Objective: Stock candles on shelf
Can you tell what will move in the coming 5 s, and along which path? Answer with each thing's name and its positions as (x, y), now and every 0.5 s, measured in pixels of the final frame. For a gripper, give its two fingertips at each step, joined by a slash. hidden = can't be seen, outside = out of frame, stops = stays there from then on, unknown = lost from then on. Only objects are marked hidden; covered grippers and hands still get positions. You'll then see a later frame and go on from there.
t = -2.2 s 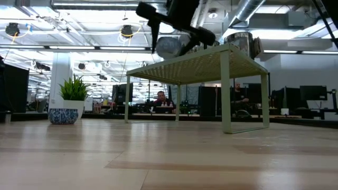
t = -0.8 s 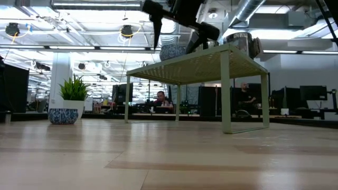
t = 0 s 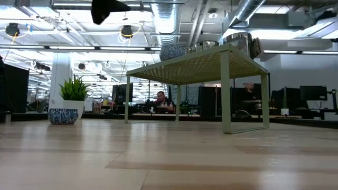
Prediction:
robot's left gripper: (131, 7)/outside (151, 38)/(151, 38) (171, 51)/(171, 51) (185, 51)/(185, 51) (178, 55)/(178, 55) (180, 52)/(180, 52) (180, 52)/(180, 52) (178, 59)/(178, 59) (178, 58)/(178, 58) (116, 28)/(115, 18) (69, 77)/(70, 52)

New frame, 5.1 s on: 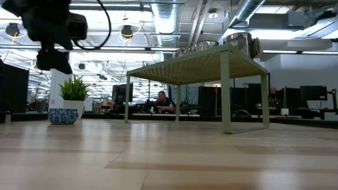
robot's left gripper: (68, 73)/(69, 49) (50, 92)/(53, 85) (46, 107)/(52, 106) (66, 101)/(72, 96) (81, 93)/(85, 91) (85, 91)/(98, 84) (72, 110)/(89, 103) (72, 109)/(85, 105) (76, 100)/(87, 95) (65, 112)/(75, 109) (60, 123)/(69, 122)

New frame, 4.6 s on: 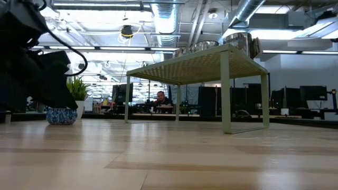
blue patterned candle: (61, 116) (60, 117) (61, 116) (72, 104) (105, 62) (136, 41) (160, 54) (162, 60) stops
robot's left gripper: (65, 112)/(74, 110) (60, 124)/(69, 123) (59, 126)/(67, 125) (66, 121)/(76, 116) (111, 65)/(121, 53) (136, 51)/(146, 43) (161, 64)/(171, 57) (163, 68)/(173, 61) (163, 71)/(173, 65) stops

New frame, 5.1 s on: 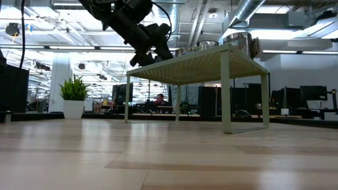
robot's left gripper: (164, 70)/(174, 63) (164, 74)/(174, 67) (166, 75)/(177, 67) (165, 71)/(176, 59) (147, 20)/outside outside outside outside outside outside outside
robot's right gripper: outside outside outside outside outside outside (182, 28)/(182, 28) (197, 44)/(197, 44) (201, 47)/(201, 47) (185, 28)/(185, 28) (178, 57)/(178, 57)

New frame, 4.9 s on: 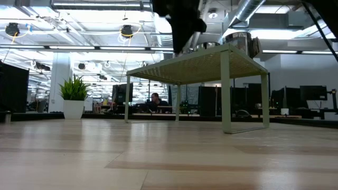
robot's left gripper: outside outside outside outside outside (42, 39)/(40, 17) outside outside outside outside outside
robot's right gripper: (176, 51)/(176, 51) (186, 61)/(186, 61) (185, 50)/(185, 50) (193, 42)/(193, 42) outside outside outside outside outside outside outside

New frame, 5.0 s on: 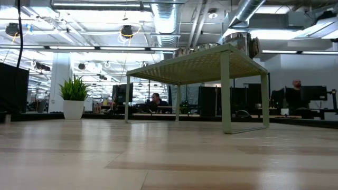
robot's left gripper: outside outside outside outside (31, 106)/(23, 106) (3, 43)/(6, 23) outside outside (14, 89)/(14, 88) (27, 58)/(26, 50) (16, 37)/outside

